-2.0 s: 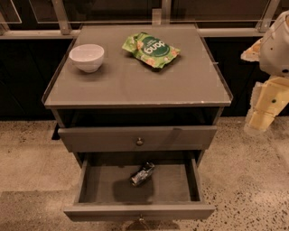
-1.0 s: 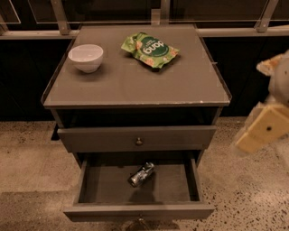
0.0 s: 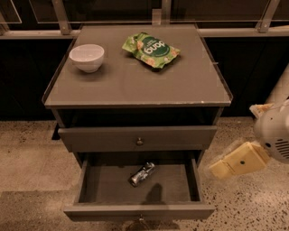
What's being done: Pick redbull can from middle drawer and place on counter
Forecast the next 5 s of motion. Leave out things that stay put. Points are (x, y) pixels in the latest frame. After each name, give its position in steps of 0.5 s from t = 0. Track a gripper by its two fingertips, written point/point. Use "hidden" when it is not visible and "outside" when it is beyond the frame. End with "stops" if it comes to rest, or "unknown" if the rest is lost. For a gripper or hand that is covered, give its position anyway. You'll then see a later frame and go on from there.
robot gripper with yellow fingers: (207, 174)/(210, 166) (200, 178)/(203, 172) (185, 189)/(189, 186) (182, 183)/(185, 182) (183, 183)/(186, 182) (172, 178)/(175, 179) (159, 177)/(164, 177) (157, 177)/(162, 178) (150, 181)/(155, 180) (144, 184)/(149, 183) (144, 185)/(149, 184)

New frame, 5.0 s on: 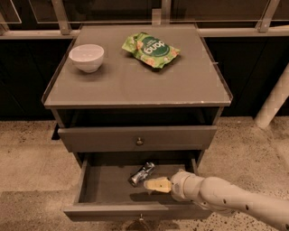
robot gripper with yellow fingers: (144, 185)/(149, 184) (137, 183)/(142, 182) (128, 179)/(134, 179) (123, 176)/(128, 177) (122, 176)/(128, 177) (122, 175)/(127, 176) (121, 173)/(126, 175) (123, 172)/(128, 175) (130, 170)/(133, 175) (131, 170)/(135, 175) (132, 171)/(135, 175)

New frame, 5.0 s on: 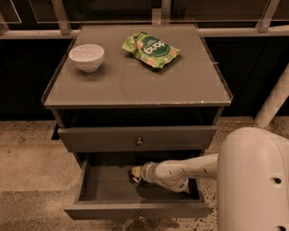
blue and silver Red Bull can: (142, 174) (142, 170) (152, 166) (158, 166) (158, 169) (156, 175) (154, 182) (153, 181) (155, 176) (156, 171) (151, 164)
robot gripper with yellow fingers: (132, 171)/(135, 175) (135, 165)/(139, 169) (146, 159)/(149, 163) (152, 159)/(155, 162) (153, 162)/(156, 163) (152, 168)/(155, 167) (150, 174)/(154, 171) (149, 175)/(156, 169) (152, 170)/(159, 165) (153, 166)/(161, 161) (147, 161)/(157, 153)

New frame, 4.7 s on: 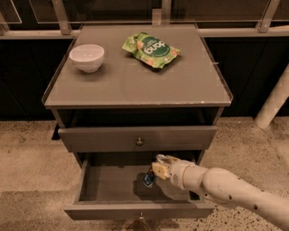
blue and silver Red Bull can: (155, 171) (148, 161) (143, 150) (139, 142) (137, 128) (137, 109) (140, 90) (147, 73) (159, 69) (167, 68) (169, 69)
robot gripper with yellow fingers: (152, 166)/(161, 161) (144, 158)/(156, 150) (138, 148)/(151, 138) (132, 140)/(145, 128) (131, 126)/(143, 112) (132, 107)/(143, 91) (135, 88)/(146, 70) (142, 71)/(155, 54) (155, 67)/(168, 54) (164, 67)/(177, 56) (169, 69)/(182, 59)

